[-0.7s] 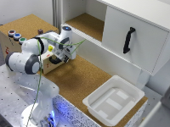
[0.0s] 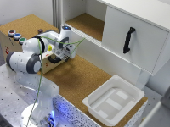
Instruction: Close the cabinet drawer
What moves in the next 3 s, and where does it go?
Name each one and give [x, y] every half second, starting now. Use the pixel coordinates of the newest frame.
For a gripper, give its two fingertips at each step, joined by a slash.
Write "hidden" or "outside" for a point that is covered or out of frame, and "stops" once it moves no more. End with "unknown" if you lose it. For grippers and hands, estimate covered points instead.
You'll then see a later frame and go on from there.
wooden drawer with black handle: [49, 58] [46, 56] [43, 54] [41, 53] [40, 51] stops
gripper: [66, 57]/[64, 55] [62, 55]/[60, 53] [57, 51]/[55, 50] [52, 48]/[50, 47] [47, 46]/[42, 42] [48, 47]/[42, 41] [56, 50]/[52, 44]

